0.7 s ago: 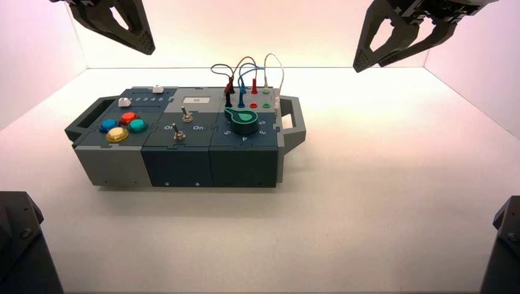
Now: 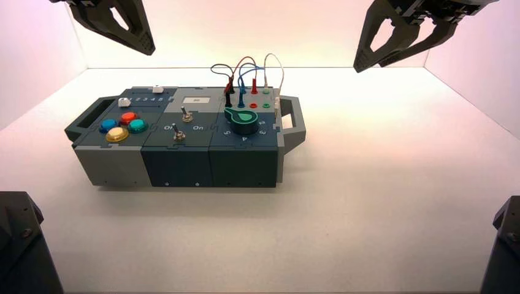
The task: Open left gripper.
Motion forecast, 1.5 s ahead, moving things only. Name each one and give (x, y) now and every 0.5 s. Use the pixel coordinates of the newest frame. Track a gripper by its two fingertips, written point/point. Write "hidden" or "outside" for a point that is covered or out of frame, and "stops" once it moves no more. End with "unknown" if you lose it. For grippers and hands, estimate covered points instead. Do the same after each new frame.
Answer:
robot's left gripper: (141, 44)/(142, 44) (118, 39)/(170, 49) (117, 42)/(173, 53) (117, 42)/(173, 53)

